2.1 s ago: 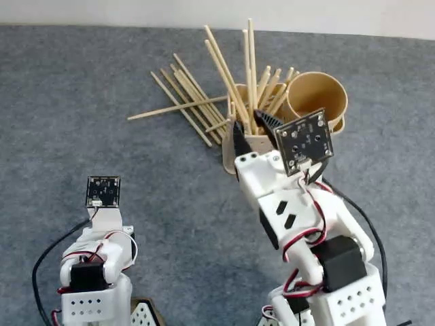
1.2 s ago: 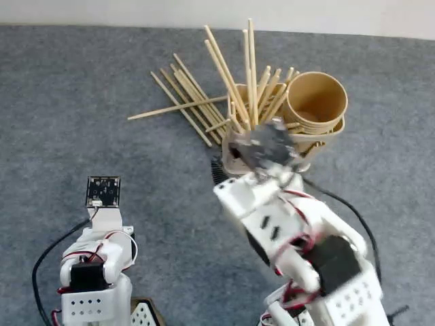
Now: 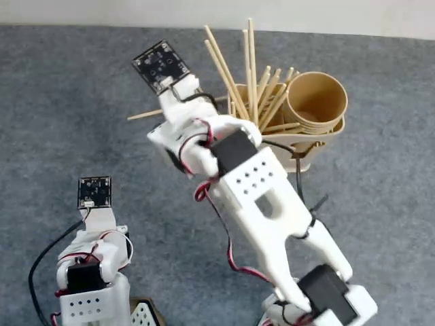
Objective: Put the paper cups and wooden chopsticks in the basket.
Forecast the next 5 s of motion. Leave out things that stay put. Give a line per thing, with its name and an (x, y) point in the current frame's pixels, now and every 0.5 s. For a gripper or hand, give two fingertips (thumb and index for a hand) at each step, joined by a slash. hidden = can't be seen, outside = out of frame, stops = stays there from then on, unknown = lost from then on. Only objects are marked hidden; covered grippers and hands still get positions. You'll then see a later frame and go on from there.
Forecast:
stack of brown paper cups: (315, 107) (315, 107) (312, 113) (310, 118) stops
left gripper: (100, 234)/(108, 234) (100, 234)/(108, 234) (100, 234)/(108, 234) (98, 233)/(106, 233) (88, 230)/(96, 229) (82, 217)/(91, 215) (91, 196)/(100, 196) (99, 175)/(109, 177) (122, 138)/(133, 140) (139, 106)/(154, 108) (161, 91)/(179, 93)
right gripper: (171, 132)/(188, 122) (183, 120)/(198, 112) (179, 126)/(194, 118) (170, 133)/(183, 125) (144, 139)/(156, 130) (153, 132)/(165, 124) (214, 148)/(226, 142) (275, 164)/(287, 160) (300, 166)/(311, 166) (322, 167)/(332, 169) (324, 167)/(332, 169)

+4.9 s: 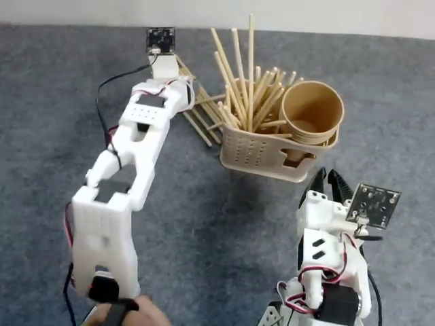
wooden chopstick: (181, 109) (181, 109) (181, 109) (179, 112) (166, 133) (160, 154) (159, 159) (158, 163) stops
wooden chopstick: (191, 107) (191, 107) (191, 107) (187, 110) (167, 127) (154, 143) (152, 151) (149, 159) stops
wooden chopstick: (179, 108) (179, 108) (179, 108) (176, 112) (166, 130) (161, 141) (160, 147) (158, 153) stops
wooden chopstick: (201, 102) (201, 102) (201, 102) (197, 106) (179, 126) (170, 139) (169, 142) (169, 145) stops
wooden chopstick: (205, 106) (205, 106) (205, 106) (202, 110) (184, 127) (173, 137) (171, 140) (169, 142) stops
left gripper: (160, 93)/(178, 94) (164, 85)/(182, 87) (173, 87)/(188, 91) (177, 95)/(189, 101) (169, 119)/(179, 126) (166, 121)/(177, 128) (164, 106)/(174, 110) (162, 90)/(172, 93) (167, 83)/(177, 86) (178, 82)/(188, 86) (179, 92)/(188, 97)
hand on the left: (170, 325)/(144, 299) (182, 319)/(151, 287) (177, 322)/(151, 294) (163, 325)/(145, 304) outside outside outside (170, 322)/(148, 278) (172, 319)/(152, 281) (176, 315)/(158, 285) (179, 312)/(162, 287)

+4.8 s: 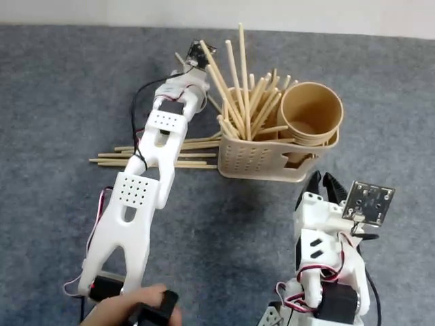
wooden chopstick: (158, 165) (158, 165) (158, 165) (158, 165) (158, 165) (158, 165) (158, 165) (158, 165) (158, 168) (161, 183) (163, 197)
wooden chopstick: (148, 162) (148, 162) (148, 162) (148, 162) (148, 162) (148, 162) (148, 162) (148, 162) (149, 164) (154, 174) (159, 184)
wooden chopstick: (158, 155) (158, 155) (158, 155) (158, 155) (158, 155) (158, 155) (158, 154) (158, 154) (157, 156) (155, 168) (153, 180)
wooden chopstick: (169, 147) (169, 147) (169, 147) (169, 147) (169, 147) (169, 147) (169, 146) (169, 145) (168, 147) (162, 162) (157, 176)
wooden chopstick: (168, 143) (168, 143) (168, 143) (168, 143) (168, 143) (168, 143) (168, 143) (168, 142) (167, 145) (163, 158) (159, 171)
wooden chopstick: (205, 90) (187, 109) (184, 110) (180, 115) (170, 137) (170, 138) (170, 139) (170, 139) (170, 141) (170, 150) (170, 159)
left gripper: (184, 81)/(194, 86) (171, 107)/(180, 113) (166, 96)/(175, 101) (165, 113)/(175, 119) (142, 128)/(152, 137) (138, 128)/(153, 143) (141, 129)/(154, 147) (145, 131)/(156, 150) (147, 135)/(156, 156) (140, 149)/(146, 174) (133, 164)/(136, 191)
hand on the left: (179, 312)/(162, 287) outside (155, 322)/(137, 296) outside outside outside outside outside outside outside outside

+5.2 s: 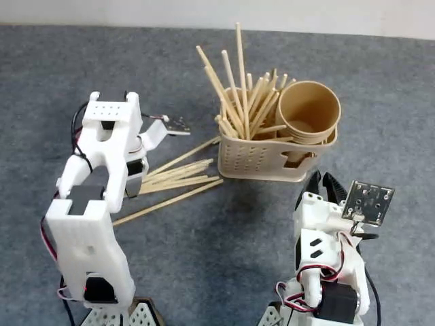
wooden chopstick: (160, 188) (162, 196) (158, 183) (152, 180) (149, 163) (140, 129) (140, 124) (156, 138) (172, 151) (169, 150) (168, 150)
wooden chopstick: (152, 185) (152, 185) (152, 181) (149, 177) (145, 159) (138, 127) (134, 110) (139, 118) (147, 135) hidden hidden
wooden chopstick: (155, 181) (158, 189) (154, 179) (150, 175) (145, 157) (138, 125) (134, 103) (137, 76) (155, 51) (217, 53) (251, 59)
wooden chopstick: (158, 177) (147, 178) (142, 173) stops
left gripper: (130, 170)/(132, 198) (146, 166)/(154, 194) (156, 172)/(162, 192) (149, 171)/(153, 184) (140, 157)/(145, 167) (134, 127)/(141, 134) (134, 99)/(142, 103) (139, 64)/(148, 65) (158, 36)/(168, 37) (217, 38)/(228, 41) (248, 42)/(259, 45)

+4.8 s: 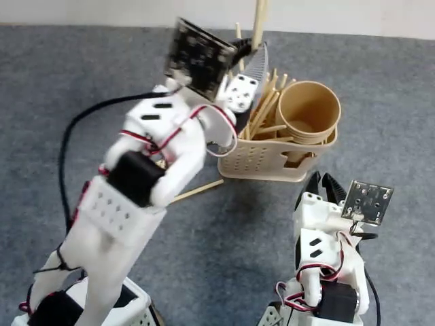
wooden chopstick: (168, 150) (168, 150) (168, 150) (168, 150) (168, 150) (168, 150) (163, 148) (156, 141) (142, 117) (136, 92) (139, 51)
wooden chopstick: (255, 54) (245, 66) (234, 78) (230, 83) stops
wooden chopstick: (142, 173) (142, 173) (142, 173) (142, 173) (142, 173) (142, 173) (142, 168) (139, 160) (127, 148) (115, 162) (122, 197)
wooden chopstick: (167, 160) (167, 160) (167, 160) (167, 160) (167, 160) (167, 160) (165, 155) (162, 144) (149, 111) (139, 76) (137, 44)
left gripper: (253, 39)/(264, 43) (240, 46)/(250, 49) (227, 53)/(236, 55) (188, 81)/(200, 84) (132, 122)/(150, 127) (142, 146)/(165, 165) (146, 151)/(162, 166) (147, 146)/(154, 153) (136, 118)/(144, 123) (133, 79)/(141, 81) (133, 20)/(146, 20)

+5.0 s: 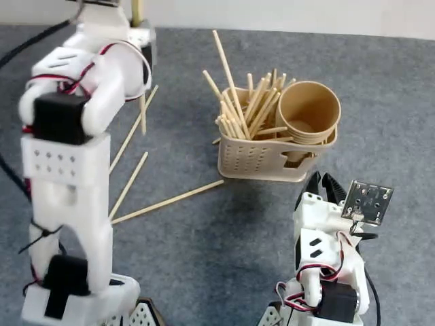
wooden chopstick: (139, 51) (212, 29) (256, 47) (262, 72) (258, 98) (255, 109) stops
wooden chopstick: (230, 83) (230, 83) (230, 93) hidden hidden hidden (230, 100) stops
wooden chopstick: (122, 197) (122, 197) hidden hidden hidden hidden (122, 197) (122, 197) (122, 197) (117, 179) (111, 160)
wooden chopstick: (137, 44) (213, 26) (257, 44) (265, 71) (263, 100) (262, 113) stops
left gripper: (133, 20)/(146, 20) (206, 0)/(219, 0) (252, 30)/(265, 32) (260, 54)/(278, 60) (258, 77)/(283, 87) (206, 87)/(230, 95) (120, 89)/(139, 91) (97, 156)/(118, 162) (116, 162)/(139, 177) (115, 146)/(133, 159) (113, 130)/(128, 141)

